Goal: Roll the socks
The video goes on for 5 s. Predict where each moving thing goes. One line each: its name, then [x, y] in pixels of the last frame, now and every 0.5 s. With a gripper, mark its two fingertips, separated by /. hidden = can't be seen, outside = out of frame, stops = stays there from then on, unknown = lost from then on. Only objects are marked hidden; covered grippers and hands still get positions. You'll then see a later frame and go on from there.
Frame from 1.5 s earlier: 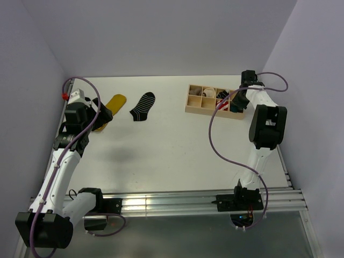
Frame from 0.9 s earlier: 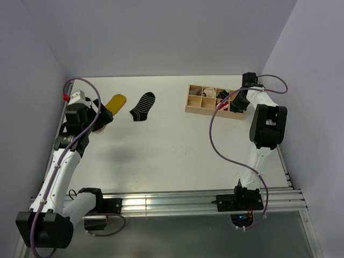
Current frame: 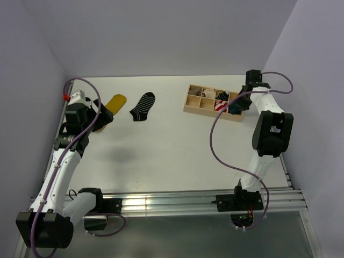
black sock with white stripes: [143, 107] [143, 107] [143, 107] [143, 107] [143, 107] [143, 107] [143, 107] [143, 107] [143, 107] [145, 112] [153, 128]
robot's left gripper: [96, 121]/[111, 113] [96, 121]/[111, 113] [96, 121]/[111, 113] [96, 121]/[111, 113] [96, 121]/[111, 113] [96, 121]/[111, 113] [96, 121]/[111, 113] [104, 124]/[118, 116] [127, 110]/[140, 103] [144, 115]/[157, 110] [156, 142]/[170, 138]
robot's right gripper: [234, 107]/[238, 109] [232, 112]/[233, 112] [230, 112]/[231, 113] [235, 101]/[236, 102] [240, 107]/[240, 107] [240, 107]/[240, 107] [239, 102]/[242, 104] [227, 82]/[237, 86] [218, 107]/[230, 110] [211, 121]/[222, 123] [204, 127]/[215, 127]

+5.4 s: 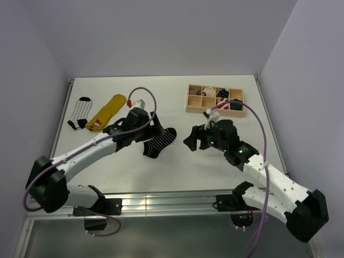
black sock with white stripes: [159, 142] [159, 142] [160, 142] [160, 142] [161, 142] [161, 144] [162, 144] [163, 143] [166, 142] stops
robot's left gripper: [148, 135]/[164, 131] [111, 135]/[126, 125] [103, 137]/[119, 128] [101, 137]/[117, 128] [109, 140]/[123, 132] [122, 147]/[134, 139] [133, 151]/[145, 143] [138, 156]/[150, 149] [145, 156]/[157, 151] [156, 149]/[158, 148] [157, 149]/[157, 149]
robot's right gripper: [184, 140]/[196, 136] [147, 155]/[157, 145] [145, 158]/[152, 151] [146, 154]/[150, 150] [151, 154]/[151, 154] [150, 156]/[150, 156] [154, 154]/[154, 154] [160, 155]/[160, 155] [164, 153]/[164, 153] [164, 153]/[164, 153] [163, 150]/[166, 150]

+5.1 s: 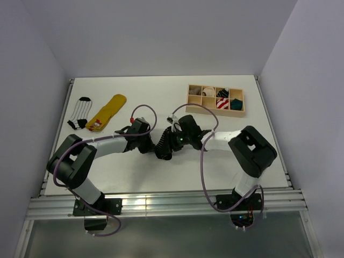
robot's left gripper: [156, 150]/[156, 150] [155, 150]/[155, 150] [155, 150]/[155, 150] [155, 150]/[155, 150] [154, 151]/[154, 151] [152, 151]/[153, 151] [142, 156]/[152, 151] [152, 151]/[155, 149] [156, 148]/[157, 147] stops
robot's right gripper: [160, 151]/[164, 150] [157, 158]/[165, 152] [156, 161]/[164, 153] [159, 160]/[164, 155] [162, 155]/[162, 155] [164, 154]/[164, 154] [163, 154]/[163, 154] [163, 154]/[163, 154] [163, 152]/[167, 151] [160, 153]/[165, 149] [164, 157]/[168, 153]

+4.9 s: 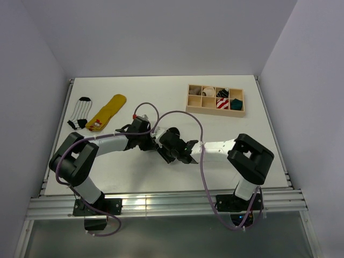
robot's left gripper: [156, 148]/[157, 147] [156, 148]/[157, 147] [155, 148]/[157, 147] [155, 148]/[157, 148] [153, 148]/[155, 147] [145, 150]/[153, 147] [143, 155]/[152, 150] [152, 156]/[158, 153] [156, 153]/[161, 150] [156, 152]/[160, 149] [159, 149]/[160, 148]
robot's right gripper: [164, 156]/[167, 152] [162, 157]/[167, 152] [162, 154]/[166, 149] [161, 157]/[165, 153] [162, 154]/[162, 154] [160, 158]/[160, 158] [161, 159]/[161, 159] [163, 156]/[163, 156] [164, 155]/[164, 155] [164, 155]/[164, 155] [164, 154]/[167, 155]

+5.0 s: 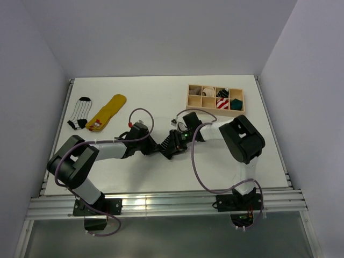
black sock with white stripes: [169, 145] [168, 146] [168, 146] [168, 146] [166, 146] [162, 146] [160, 148] [160, 149] [161, 149] [161, 149] hidden
robot's left gripper: [159, 149]/[160, 148] [157, 149]/[158, 148] [156, 150]/[157, 149] [156, 150]/[157, 149] [154, 150]/[155, 149] [144, 148]/[152, 143] [141, 154]/[150, 148] [147, 157]/[153, 153] [150, 155]/[154, 152] [151, 153]/[155, 151] [154, 151]/[158, 149]
robot's right gripper: [164, 154]/[167, 155] [160, 152]/[164, 149] [160, 155]/[163, 153] [161, 156]/[164, 154] [160, 154]/[161, 152] [160, 154]/[160, 154] [159, 158]/[159, 158] [160, 157]/[160, 157] [161, 154]/[163, 154] stops

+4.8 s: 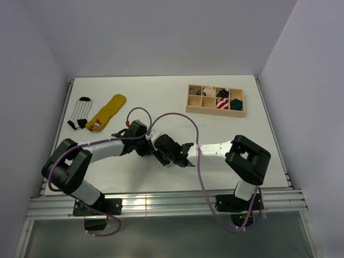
robot's left gripper: [152, 152]/[157, 150] [152, 150]/[160, 146] [142, 152]/[152, 145] [148, 154]/[154, 148] [154, 149]/[155, 148] [154, 149]/[155, 148] [154, 149]/[155, 148] [152, 149]/[156, 146] [139, 150]/[149, 143] [149, 156]/[155, 150] [154, 151]/[156, 149]

